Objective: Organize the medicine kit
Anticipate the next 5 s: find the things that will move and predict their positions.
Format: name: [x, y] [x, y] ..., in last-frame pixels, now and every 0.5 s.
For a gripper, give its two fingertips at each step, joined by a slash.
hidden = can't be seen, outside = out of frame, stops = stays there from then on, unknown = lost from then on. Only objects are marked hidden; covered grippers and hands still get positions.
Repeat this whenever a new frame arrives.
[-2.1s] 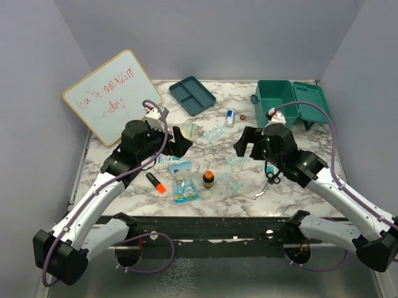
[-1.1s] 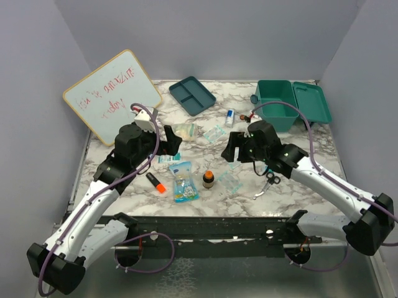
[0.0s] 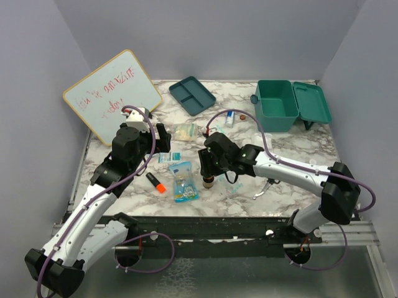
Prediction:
brown bottle with orange cap: [208, 179] [208, 179] [210, 179] [212, 149] hidden hidden [270, 103] [268, 103] [267, 101] stops
robot's left gripper: [147, 134]/[170, 135] [147, 134]/[170, 135] [147, 134]/[170, 135] [148, 135]/[171, 137] [151, 136]/[174, 139] stops
robot's right gripper: [202, 173]/[212, 169] [204, 174]/[213, 171] [207, 173]/[213, 171] [211, 142]/[218, 140] [261, 90]/[268, 92] [272, 91]/[278, 93] [272, 97]/[277, 98] [268, 97]/[273, 98] [267, 102]/[279, 105] [273, 84]/[279, 85] [268, 85]/[275, 86]

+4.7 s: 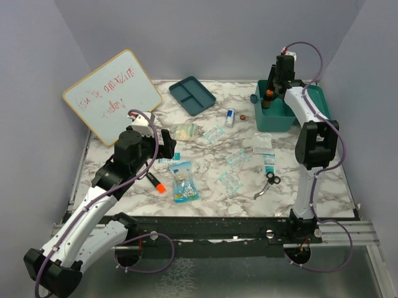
brown bottle with orange cap: [267, 99] [267, 99] [267, 100] [269, 104] [267, 110] stops
robot's left gripper: [153, 138]/[175, 141] [153, 138]/[175, 141] [153, 138]/[175, 141] [153, 138]/[175, 141] [153, 138]/[175, 141] [149, 144]/[171, 141] [144, 165]/[164, 155] [144, 158]/[165, 151] [145, 153]/[166, 146] stops
robot's right gripper: [271, 85]/[277, 86] [268, 86]/[274, 87] [269, 89]/[273, 90] [271, 95]/[275, 96] [273, 100]/[278, 100] [270, 103]/[281, 106] [265, 119]/[280, 124] [293, 137]/[308, 152] [306, 151]/[319, 166] [306, 158]/[316, 169] [308, 158]/[317, 168]

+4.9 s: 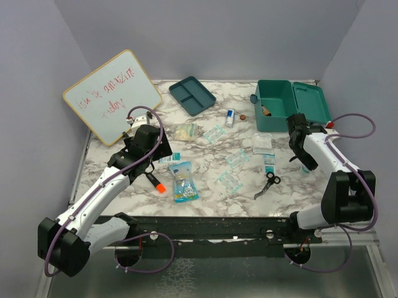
white bottle with green label: [308, 167] [309, 159] [310, 151] [301, 129] [285, 97] [279, 92] [276, 96] [274, 101] [276, 105] [278, 109] [280, 111]
robot's right gripper: [308, 158]/[316, 168] [311, 159]/[316, 165] [314, 154]/[319, 158] [312, 114]/[317, 119] [293, 82]/[299, 84] [282, 85]/[289, 85] [277, 87]/[283, 86] [274, 94]/[280, 93] [274, 98]/[280, 98] [273, 107]/[281, 107] [274, 98]/[285, 99]

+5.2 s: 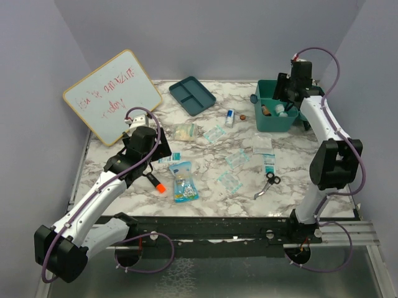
white gauze packet: [262, 143] [262, 143] [262, 143] [262, 143] [262, 143] [261, 143] [260, 140] [265, 104] [272, 90] [270, 99] [269, 105]
robot's left gripper: [145, 152]/[167, 146] [152, 151]/[174, 151] [156, 151]/[178, 153] stops
robot's right gripper: [275, 95]/[286, 97] [265, 125]/[274, 129] [264, 137]/[273, 140] [265, 142]/[273, 145] [266, 143]/[273, 146] [270, 144]/[270, 145] [269, 141]/[269, 141] [274, 108]/[274, 108] [283, 87]/[283, 87] [277, 101]/[277, 101] [275, 104]/[279, 105]

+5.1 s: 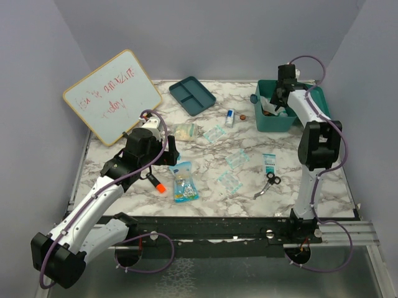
clear bag with beige contents: [185, 132] [185, 132] [185, 132] [185, 132] [185, 131] [185, 131] [182, 125] [202, 132] [219, 141] [221, 145] [218, 144]
robot's left gripper: [156, 151]/[178, 153] [156, 151]/[177, 154] [165, 137]/[184, 138] [165, 133]/[176, 131] [169, 136]/[178, 135] [177, 136]/[177, 136] [181, 123]/[181, 123] [202, 131]/[202, 131] [215, 143]/[215, 143] [218, 148]/[218, 148] [216, 147]/[216, 147]
robot's right gripper: [275, 103]/[280, 104] [270, 92]/[277, 95] [261, 115]/[267, 117] [260, 124]/[266, 125] [260, 126]/[266, 127] [259, 125]/[264, 127] [247, 128]/[253, 129] [237, 127]/[243, 124] [232, 128]/[236, 119] [224, 139]/[225, 129] [223, 139]/[223, 137]

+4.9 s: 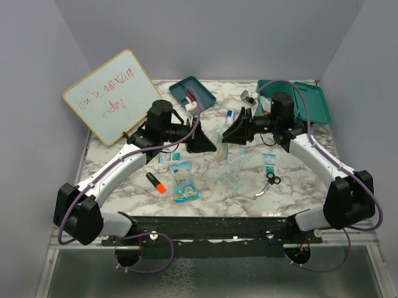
clear bag with beige contents: [219, 145] [212, 137] [209, 131] [206, 124] [205, 121] [212, 113] [240, 97] hidden hidden hidden [267, 104]
robot's left gripper: [217, 148]/[217, 148] [212, 143]/[212, 143] [207, 129]/[207, 129] [205, 123]/[205, 123] [205, 121]/[205, 121] [195, 126]/[208, 121] [182, 129]/[201, 131] [173, 143]/[193, 148] [167, 139]/[188, 144] [165, 139]/[186, 144] [164, 140]/[185, 145]
robot's right gripper: [223, 140]/[223, 136] [223, 136]/[223, 134] [216, 141]/[223, 127] [209, 133]/[218, 118] [212, 124]/[212, 123] [218, 120]/[218, 120] [245, 104]/[245, 104] [274, 100]/[274, 100] [276, 109]/[276, 109] [281, 109]/[281, 109] [287, 102]/[287, 102]

